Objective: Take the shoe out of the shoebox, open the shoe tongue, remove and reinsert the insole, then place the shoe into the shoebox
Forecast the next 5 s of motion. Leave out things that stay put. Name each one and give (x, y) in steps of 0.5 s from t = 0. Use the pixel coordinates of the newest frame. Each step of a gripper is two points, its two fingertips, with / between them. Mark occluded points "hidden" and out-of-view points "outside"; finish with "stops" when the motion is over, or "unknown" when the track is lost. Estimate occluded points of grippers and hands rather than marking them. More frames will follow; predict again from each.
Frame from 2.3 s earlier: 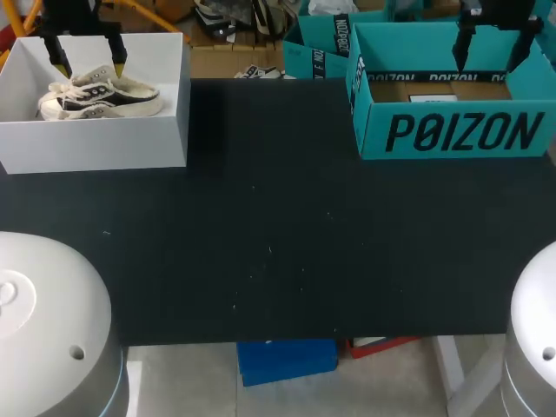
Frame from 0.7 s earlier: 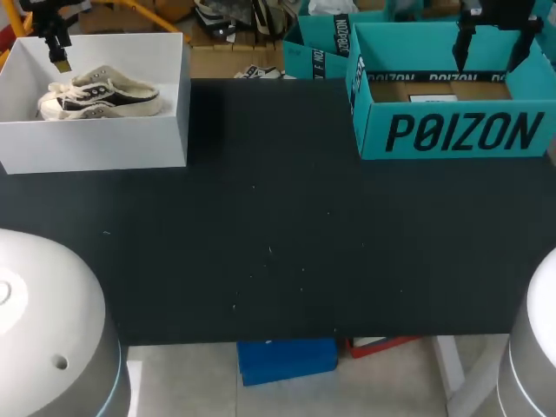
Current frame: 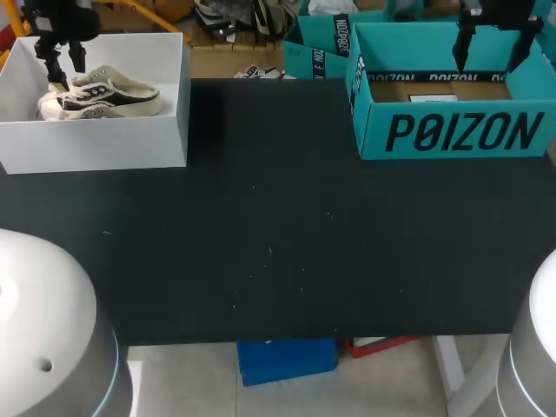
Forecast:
black and white canvas sneaker: (94, 128) (94, 128) (94, 128) (94, 128) (94, 125) (93, 105) (112, 90) (146, 85) (191, 134) (220, 183) (244, 211)
robot's left gripper: (81, 75)/(67, 92) (93, 101)/(87, 110) (102, 116)/(98, 123) (104, 124)/(101, 130) (105, 130)/(105, 131) (99, 104)/(99, 105) (103, 63)/(103, 64) (146, 53)/(145, 54) (201, 126)/(201, 127) (228, 172)/(228, 173) (251, 198)/(251, 199)

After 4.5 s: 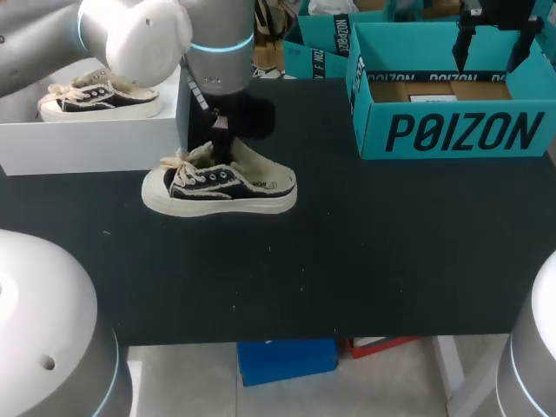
black and white canvas sneaker: (220, 183) (244, 211) (249, 217) stops
robot's left gripper: (228, 172)/(228, 173) (251, 198)/(251, 199) (260, 204)/(259, 210) (251, 159)/(247, 186) (205, 156)/(197, 185) (186, 170)/(171, 199) (183, 173)/(168, 204) stops
robot's right gripper: (461, 71)/(505, 71) (461, 71)/(505, 71) (461, 71)/(505, 71) (461, 71)/(505, 71) (461, 71)/(505, 71) (461, 71)/(505, 71) (461, 71)/(505, 71) (459, 75)/(503, 73) (402, 111)/(441, 93) (408, 134)/(432, 104) (377, 146)/(390, 111)

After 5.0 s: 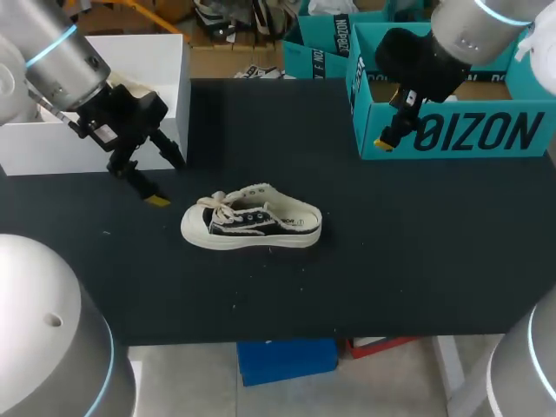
robot's right gripper: (377, 146)/(390, 111) (348, 168)/(355, 129) (349, 169)/(356, 130) (345, 171)/(351, 131) (330, 194)/(335, 154) (316, 210)/(320, 172) (301, 223)/(301, 185) (304, 231)/(304, 194) (301, 234)/(301, 198) (301, 239)/(302, 204) (296, 242)/(297, 208)

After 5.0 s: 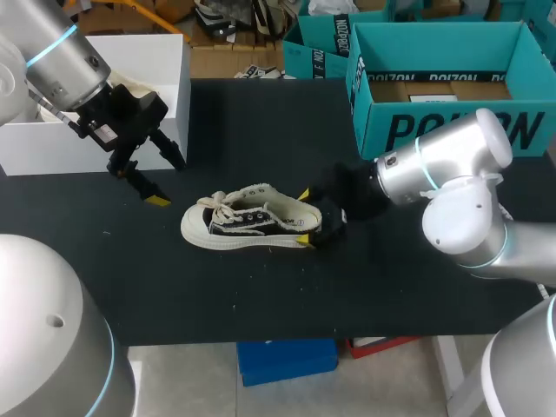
robot's left gripper: (183, 173)/(168, 204) (183, 173)/(168, 204) (183, 173)/(168, 204) (178, 180)/(174, 207) (182, 179)/(187, 204) (197, 175)/(218, 192) (204, 178)/(241, 184) (207, 182)/(249, 188) (231, 188)/(275, 197) (243, 189)/(285, 202) (239, 195)/(280, 208)

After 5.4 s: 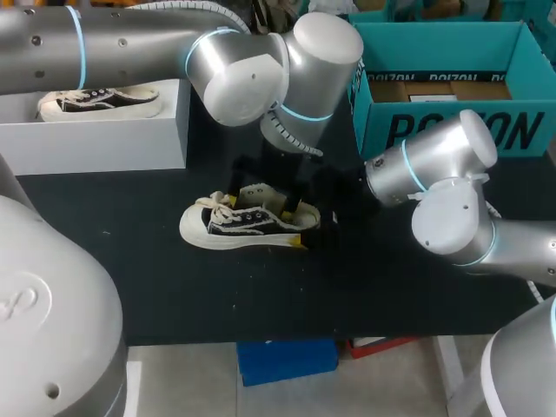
robot's left gripper: (236, 203)/(276, 215) (236, 207)/(264, 215) (253, 206)/(254, 206) (257, 197)/(258, 198) (246, 189)/(247, 189) (228, 186)/(229, 186) (217, 188)/(218, 188) (210, 189)/(211, 189) (203, 196)/(204, 196) (200, 192)/(224, 191) (218, 170)/(243, 176)

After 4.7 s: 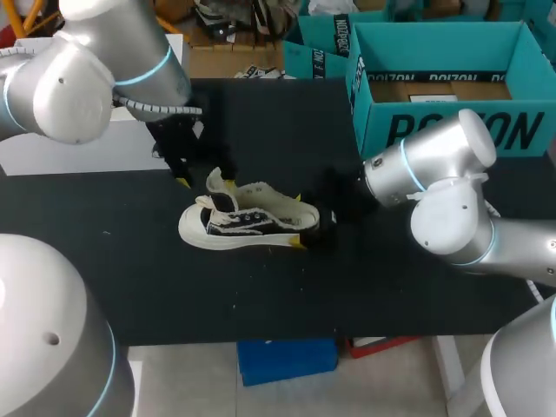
robot's left gripper: (199, 184)/(233, 185) (237, 166)/(250, 171) (251, 167)/(251, 167) (252, 170)/(252, 170) (255, 174)/(255, 174) (251, 174)/(251, 174) (246, 196)/(246, 196) (250, 214)/(250, 214) (253, 222)/(253, 222) (257, 229)/(257, 229) (258, 237)/(258, 237)

